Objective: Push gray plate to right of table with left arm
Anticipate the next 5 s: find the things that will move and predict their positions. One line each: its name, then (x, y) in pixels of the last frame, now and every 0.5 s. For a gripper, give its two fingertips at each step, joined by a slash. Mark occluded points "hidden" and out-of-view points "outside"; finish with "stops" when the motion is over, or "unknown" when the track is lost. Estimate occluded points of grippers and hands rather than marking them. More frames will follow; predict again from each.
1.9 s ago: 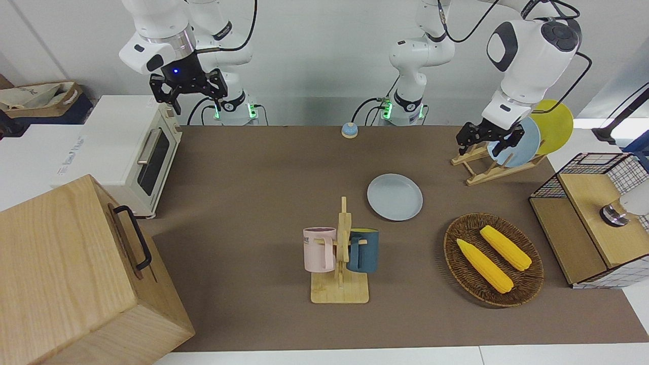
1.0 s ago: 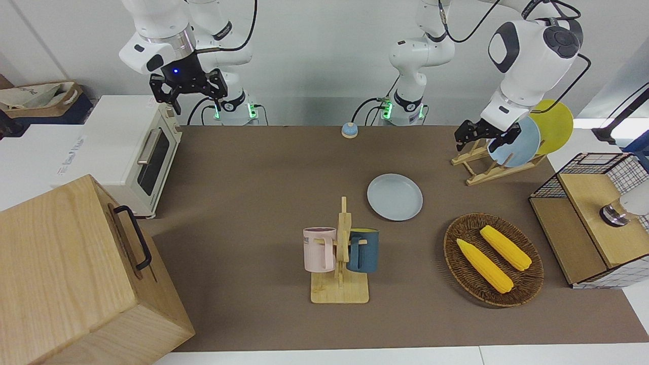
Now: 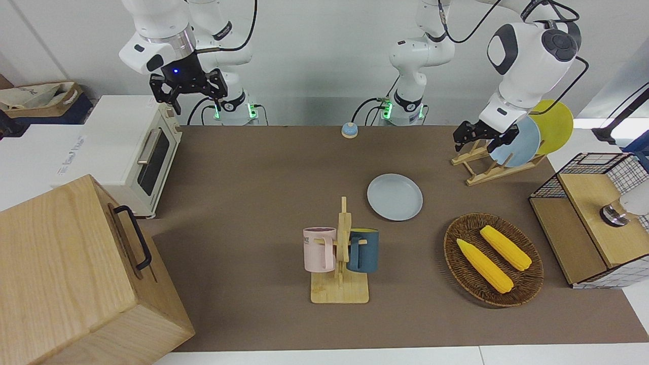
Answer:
robot's left gripper: (458, 149)/(487, 150) (458, 149)/(487, 150) (457, 149)/(487, 150) (456, 149)/(485, 150) (455, 149)/(484, 151) (454, 149)/(484, 151) (454, 149)/(484, 152) (454, 149)/(484, 152) (454, 149)/(484, 152) (451, 153)/(479, 154) (441, 163)/(468, 163)

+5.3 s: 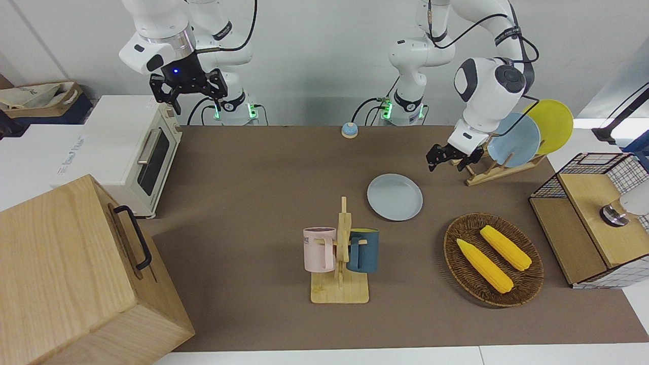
gray plate: (394, 197) (394, 197) (394, 197) (394, 197) (392, 195) (390, 193) (385, 191) (377, 189) (359, 187) (341, 184) (315, 184)
robot's left gripper: (431, 169)/(457, 169) (422, 178)/(447, 178) (410, 183)/(434, 183) (405, 184)/(428, 184) (403, 186)/(423, 186) (408, 188)/(414, 188) (409, 189)/(411, 188) (399, 187)/(400, 187) (381, 183)/(382, 182) (363, 178)/(364, 178) (334, 173)/(335, 172)

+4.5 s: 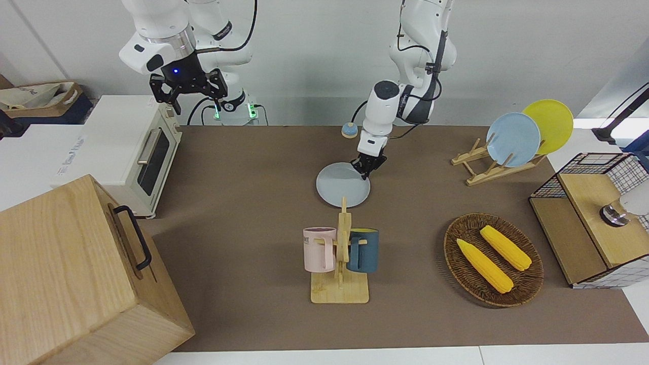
gray plate: (343, 185) (317, 184) (290, 183) (275, 182) (269, 183) stops
robot's left gripper: (364, 178)/(365, 178) (336, 173)/(336, 172) (308, 173)/(309, 172) (294, 173)/(295, 172) (287, 175)/(290, 173) (283, 178)/(301, 169) (304, 178)/(328, 167) (351, 170)/(379, 161) (397, 155)/(427, 149) (454, 148)/(486, 146) (483, 145)/(516, 146)

